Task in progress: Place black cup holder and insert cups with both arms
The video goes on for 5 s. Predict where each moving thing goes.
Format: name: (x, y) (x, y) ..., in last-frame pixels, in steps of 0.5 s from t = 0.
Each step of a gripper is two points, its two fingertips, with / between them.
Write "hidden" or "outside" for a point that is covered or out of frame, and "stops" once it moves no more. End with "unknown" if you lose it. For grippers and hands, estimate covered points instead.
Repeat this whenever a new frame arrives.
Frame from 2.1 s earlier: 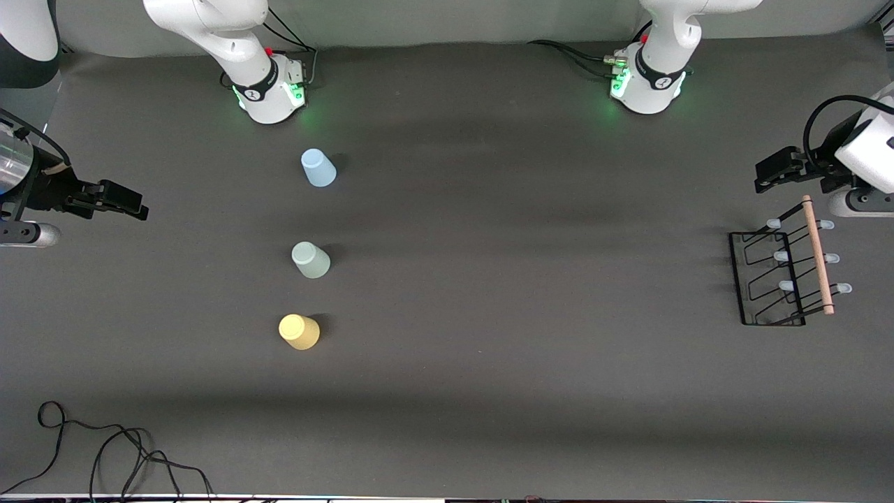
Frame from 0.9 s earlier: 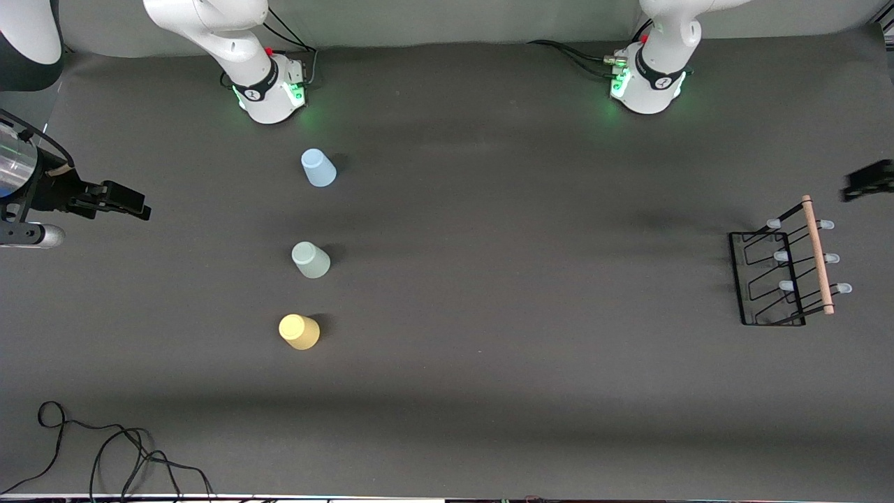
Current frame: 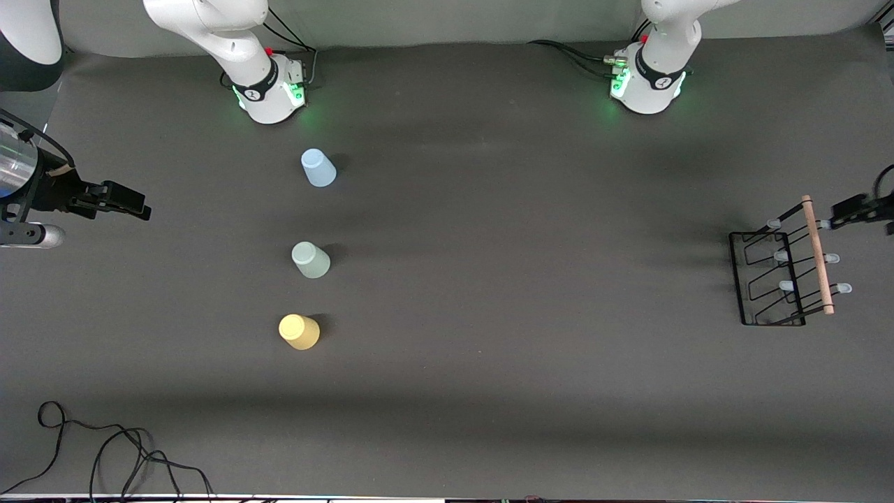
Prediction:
black wire cup holder with wooden handle: (786, 268) (786, 268) (786, 268) (809, 261) (850, 247) (775, 255) (657, 256) (542, 247) (427, 239) (416, 242) (418, 246)
robot's left gripper: (834, 225)/(887, 230) (802, 239)/(848, 244) (799, 242)/(830, 246) (813, 245)/(821, 246) (891, 215)/outside (822, 223)/(832, 224) (595, 235)/(603, 235) (441, 211)/(449, 211) (403, 202)/(411, 202) (403, 213)/(410, 214) (403, 219)/(416, 219)
robot's right gripper: (97, 214)/(147, 215) (97, 214)/(147, 215) (97, 214)/(147, 215) (97, 214)/(147, 215) (97, 214)/(147, 215) (97, 213)/(147, 215) (97, 213)/(146, 215) (96, 213)/(145, 215) (96, 213)/(145, 215) (93, 212)/(142, 214) (138, 215)/(186, 221)

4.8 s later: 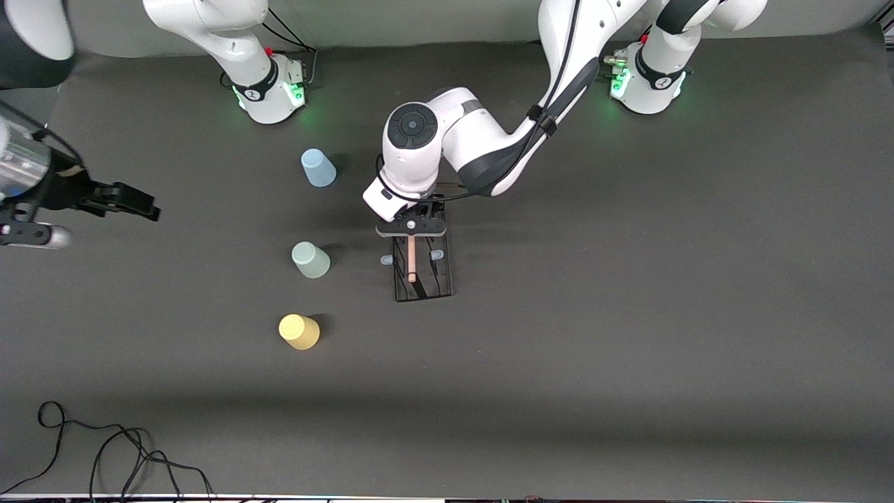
pale green cup: (310, 260) (310, 260) (310, 260) (310, 260) (309, 259) (303, 256) (322, 237) (365, 210) (385, 208) stops
robot's left gripper: (406, 216)/(413, 216) (397, 230)/(432, 229) (483, 225)/(534, 221) (611, 201)/(670, 201) (690, 177)/(751, 176) (755, 190)/(817, 185) (768, 193)/(829, 190) (764, 193)/(824, 190) stops
robot's right gripper: (109, 212)/(157, 216) (190, 230)/(235, 237) (256, 255)/(293, 261) (286, 267)/(320, 272) (291, 258)/(325, 262) (295, 253)/(319, 256) (290, 229)/(316, 234) (358, 194)/(384, 202) (371, 199)/(395, 206) (362, 207)/(396, 217) (303, 263)/(339, 269)

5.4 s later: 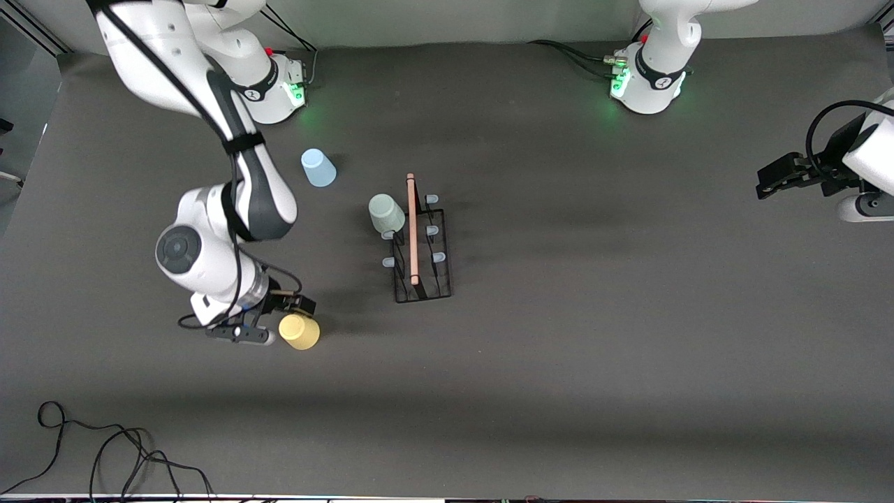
yellow cup: (299, 331) (299, 331) (299, 329) (320, 311) (355, 287) (388, 266) (393, 269) stops
robot's left gripper: (762, 193)/(822, 191) (762, 193)/(822, 191) (762, 193)/(822, 191) (761, 193)/(822, 191) (761, 193)/(821, 191) (754, 193)/(815, 191) (753, 193)/(813, 190) (751, 193)/(811, 190) (747, 193)/(807, 190) (735, 193)/(795, 189) (744, 196)/(805, 192)
robot's right gripper: (272, 310)/(309, 314) (268, 328)/(305, 331) (282, 335)/(309, 338) (282, 293)/(309, 296) (356, 255)/(384, 262) (370, 266)/(396, 274) (324, 260)/(365, 271) (175, 224)/(224, 231) (117, 206)/(171, 211) (114, 207)/(167, 212) (107, 212)/(161, 216)

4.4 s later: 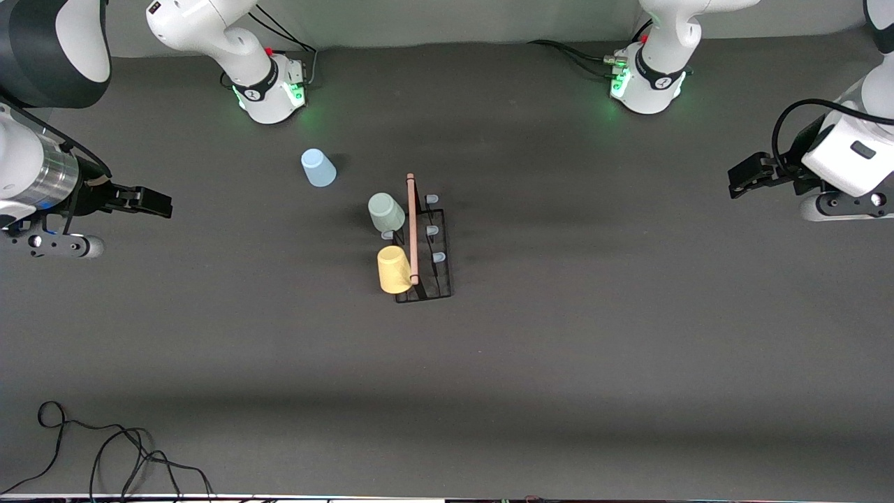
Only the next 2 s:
robot's left gripper: (735, 193)/(794, 189) (743, 196)/(804, 192) (760, 198)/(820, 193) stops
robot's right gripper: (114, 207)/(168, 212) (109, 213)/(162, 216) (98, 212)/(150, 212) (105, 207)/(158, 205) (105, 207)/(158, 206)

